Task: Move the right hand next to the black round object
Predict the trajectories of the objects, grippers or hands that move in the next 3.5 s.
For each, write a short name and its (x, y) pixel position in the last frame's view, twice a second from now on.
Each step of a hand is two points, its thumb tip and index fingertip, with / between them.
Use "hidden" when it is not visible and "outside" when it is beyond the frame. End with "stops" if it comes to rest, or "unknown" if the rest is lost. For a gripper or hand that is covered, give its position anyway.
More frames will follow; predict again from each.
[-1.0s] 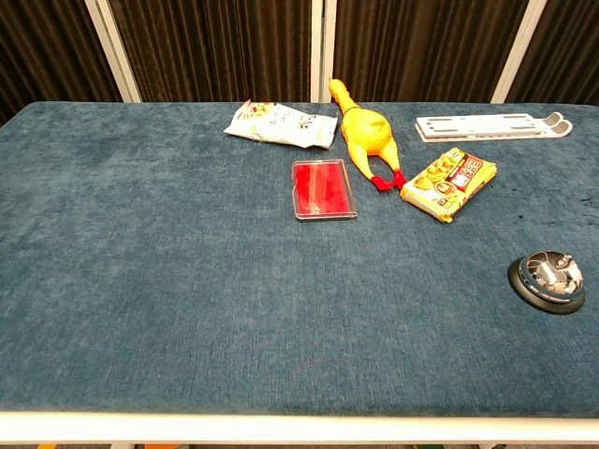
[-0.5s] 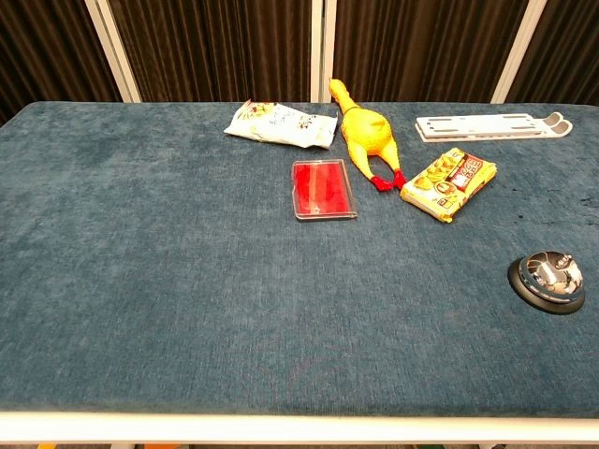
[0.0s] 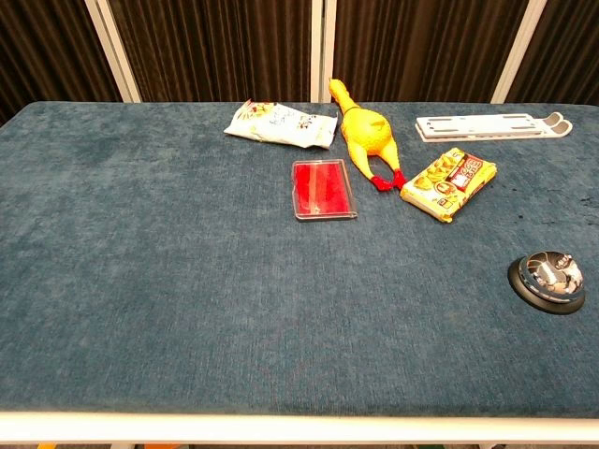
right black robot hand: outside outside (597, 258)/(563, 248) (597, 265)/(561, 253) (597, 266)/(562, 254) (597, 259)/(569, 248) (597, 262)/(567, 251) (597, 250)/(572, 239)

